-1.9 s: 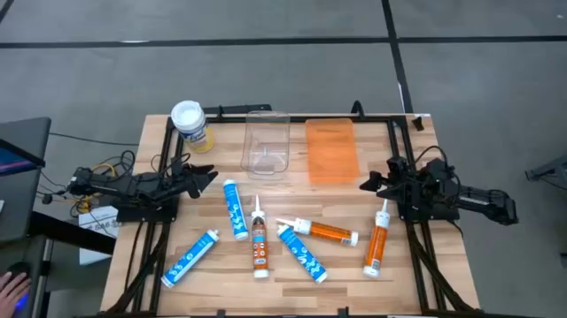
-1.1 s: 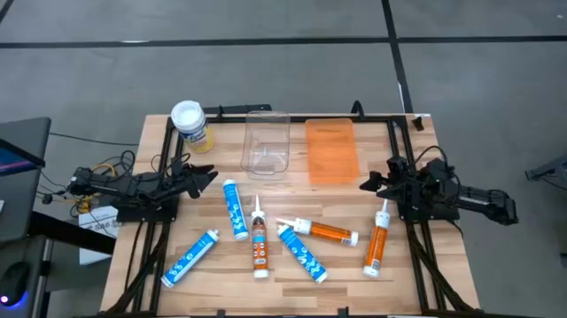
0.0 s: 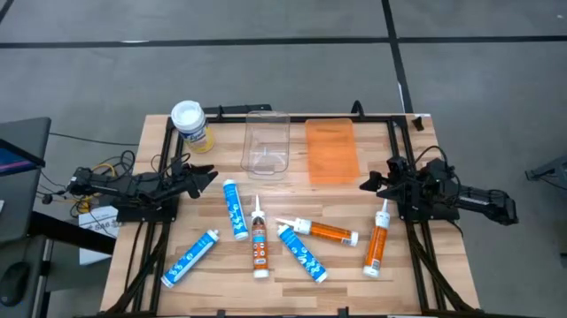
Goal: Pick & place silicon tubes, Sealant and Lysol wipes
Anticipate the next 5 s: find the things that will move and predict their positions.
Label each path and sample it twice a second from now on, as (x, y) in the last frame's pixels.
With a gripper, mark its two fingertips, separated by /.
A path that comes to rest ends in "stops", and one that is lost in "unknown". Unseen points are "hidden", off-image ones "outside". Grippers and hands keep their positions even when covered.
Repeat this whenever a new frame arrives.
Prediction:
robot's right gripper: (375, 194)/(359, 188) (373, 193)/(359, 181) (377, 180)/(365, 164) (351, 187)/(347, 173) (338, 200)/(337, 186) (337, 199)/(336, 187) (342, 214)/(343, 199) (364, 220)/(374, 208) (376, 228)/(387, 215) (375, 232)/(385, 219) (379, 240)/(392, 228)

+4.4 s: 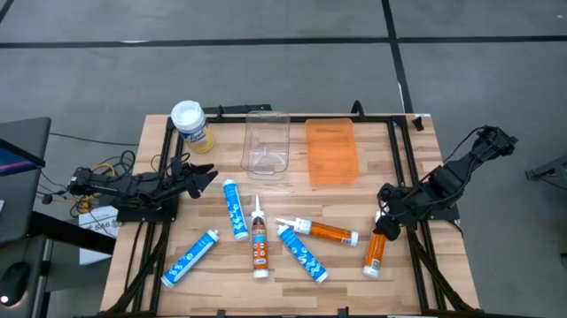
orange sealant tube: (377, 240) (377, 240) (377, 240) (377, 240) (377, 240) (377, 240) (377, 240) (377, 240) (379, 240) (375, 225) (365, 173)
robot's right gripper: (375, 232)/(385, 219) (378, 238)/(391, 227) (386, 243)/(404, 234) (382, 239)/(402, 235) (378, 236)/(398, 233) (374, 240)/(394, 235) (373, 232)/(393, 232) (370, 231)/(387, 233) (373, 232)/(384, 233) (367, 220)/(378, 221) (358, 161)/(369, 161)

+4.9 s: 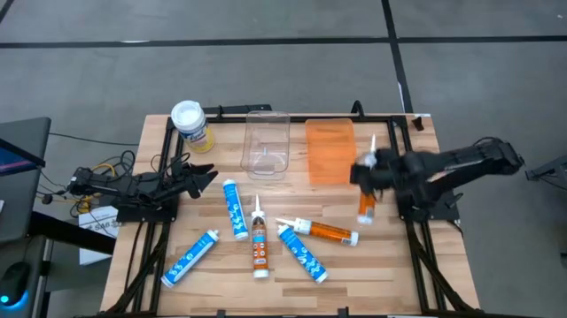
orange sealant tube: (368, 183) (353, 136) (346, 131) (343, 136) (344, 139) (344, 142) stops
robot's right gripper: (361, 173)/(372, 174) (344, 123)/(354, 124) (337, 126)/(347, 125) (334, 132)/(345, 130) (335, 135)/(347, 133) (336, 135)/(348, 133) (334, 137)/(346, 135) (336, 129)/(348, 126) (333, 160)/(343, 151) (328, 222)/(331, 207) (326, 235)/(329, 218)

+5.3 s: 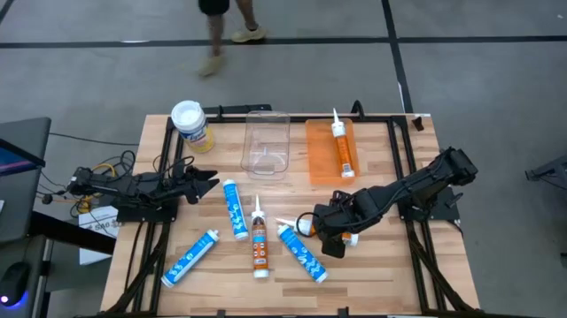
orange sealant tube: (320, 231) (320, 231) (320, 231) (320, 231) (322, 228) (329, 201) (334, 139) (329, 130) (332, 137) (333, 139) (334, 142)
robot's right gripper: (325, 238)/(329, 217) (323, 246)/(327, 223) (323, 247)/(327, 224) (323, 245)/(327, 224) (328, 236)/(332, 226) (325, 213)/(333, 205) (328, 141)/(338, 138) (325, 140)/(335, 138) (327, 147)/(338, 144) stops

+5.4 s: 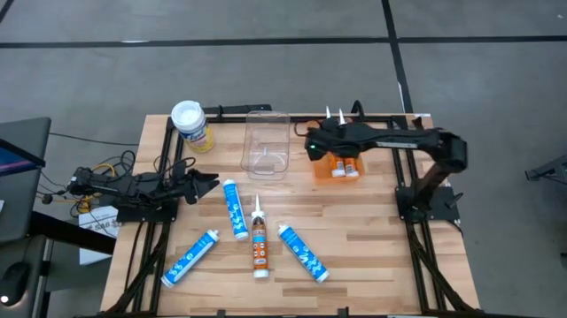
robot's left gripper: (219, 175)/(219, 182) (215, 173)/(209, 185) (223, 178)/(217, 194) (253, 192)/(255, 208) (256, 221)/(266, 229) (257, 222)/(268, 229) (265, 217)/(277, 218) (256, 215)/(275, 220) (252, 223)/(272, 225) stops
robot's right gripper: (324, 142)/(337, 137) (336, 146)/(348, 136) (342, 168)/(350, 158) (347, 174)/(352, 165) stops

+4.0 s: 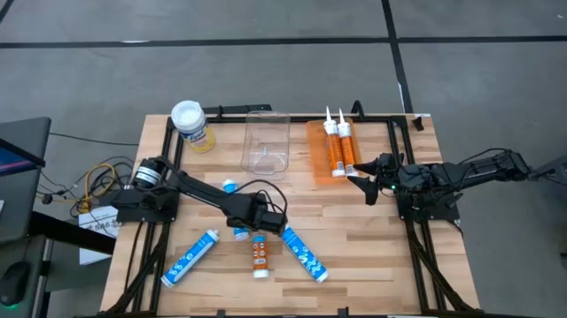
orange sealant tube: (260, 239) (261, 239) (262, 239) (262, 238) (260, 238) (261, 237) (285, 208) (311, 177) (313, 175) (313, 172) (312, 168)
robot's left gripper: (252, 223)/(272, 225) (251, 226)/(271, 228) (255, 224)/(274, 227) (256, 223)/(275, 227) (255, 228)/(268, 230) (263, 224)/(273, 226) (293, 185)/(303, 187) (317, 159)/(325, 162) (319, 157)/(327, 161) (320, 154)/(327, 158) (320, 152)/(328, 155)
robot's right gripper: (348, 177)/(353, 167) (347, 178)/(352, 168) (347, 178)/(352, 168) (347, 178)/(352, 168) (347, 178)/(352, 168) (347, 178)/(352, 168) (346, 190)/(347, 179) (336, 192)/(336, 182) (324, 188)/(325, 178) (324, 186)/(323, 175) (314, 184)/(314, 174)

